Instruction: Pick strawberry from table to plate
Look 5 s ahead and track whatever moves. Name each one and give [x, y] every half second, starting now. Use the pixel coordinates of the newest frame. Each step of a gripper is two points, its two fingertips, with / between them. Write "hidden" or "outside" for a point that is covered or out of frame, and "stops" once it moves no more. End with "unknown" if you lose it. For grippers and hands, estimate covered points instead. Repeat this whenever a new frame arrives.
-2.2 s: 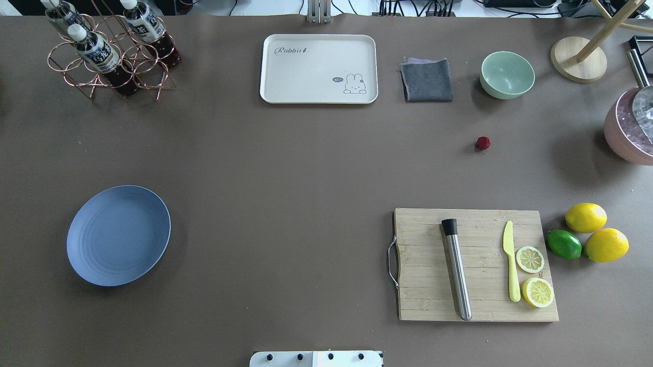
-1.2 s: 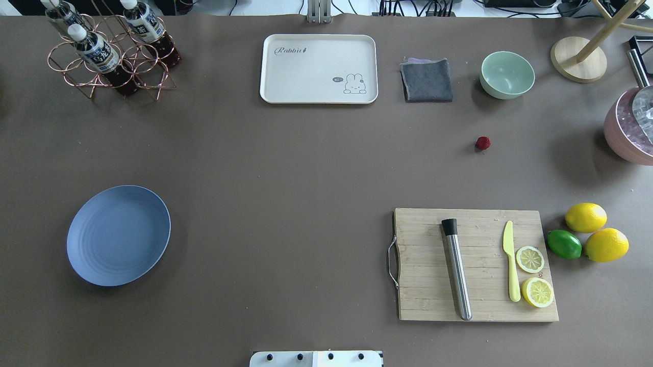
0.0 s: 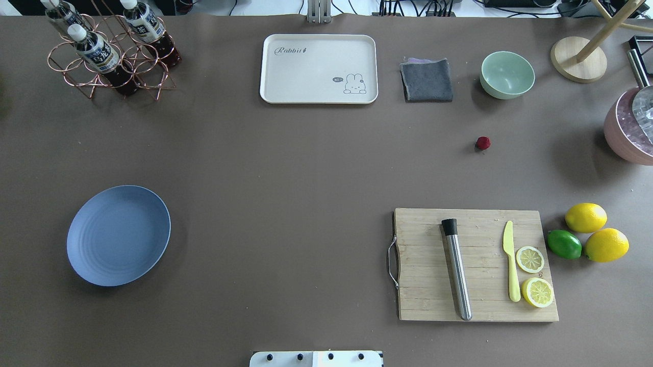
blue plate: [118, 236] [118, 236] [118, 236] [118, 236] [118, 236] [118, 236] [118, 236] [118, 236] [129, 232] [141, 229] [180, 212]
robot's left gripper: outside outside outside outside outside outside [33, 203]/[70, 202] [61, 219]/[94, 218] [83, 227]/[95, 227] [97, 228]/[101, 228] [152, 202]/[154, 201]

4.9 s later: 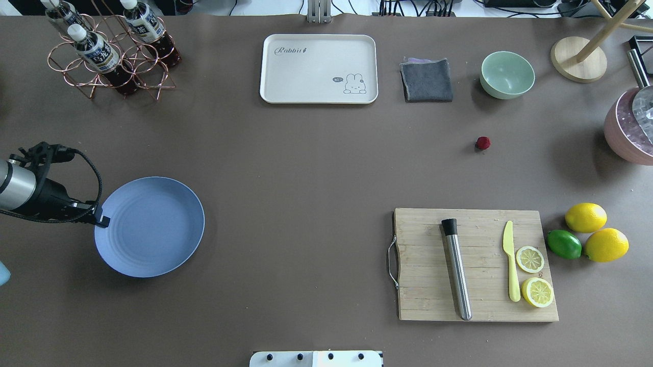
blue plate: [149, 226] [246, 184] [289, 184] [312, 188] stops
red strawberry: [483, 144] [483, 144] [483, 144] [483, 144] [483, 144] [483, 144] [482, 144] [461, 132] [378, 155] [340, 173] [313, 187]
robot's left gripper: [130, 212]/[132, 212] [202, 190]/[204, 189] [248, 189]/[250, 188] [270, 195]/[273, 195] [268, 196]/[270, 196] [267, 196]/[269, 195] [262, 196]/[273, 193] [242, 189]/[275, 178] [185, 159]/[218, 148] [112, 133]/[145, 125] [82, 127]/[115, 118]
robot's right gripper: outside [630, 148]/outside [529, 138]/[565, 136] [484, 133]/[518, 131] [468, 138]/[501, 136] [469, 145]/[499, 142] [472, 146]/[492, 143] [454, 135]/[466, 134] [373, 153]/[386, 154] [321, 181]/[334, 182] [304, 189]/[317, 191]

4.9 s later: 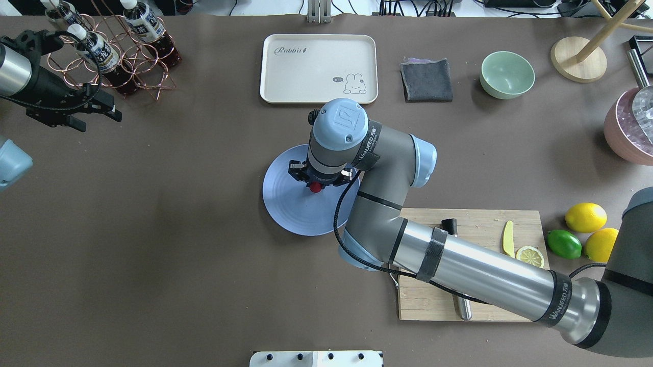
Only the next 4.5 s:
robot's left gripper: [84, 128]/[117, 119] [79, 129]/[112, 120] [69, 124]/[102, 115] outside/[28, 93] outside outside outside outside outside outside
robot's right gripper: [307, 187]/[320, 189] [303, 190]/[317, 192] [315, 159]/[354, 164] [428, 123]/[467, 122] [568, 101]/[606, 93] outside outside outside outside outside

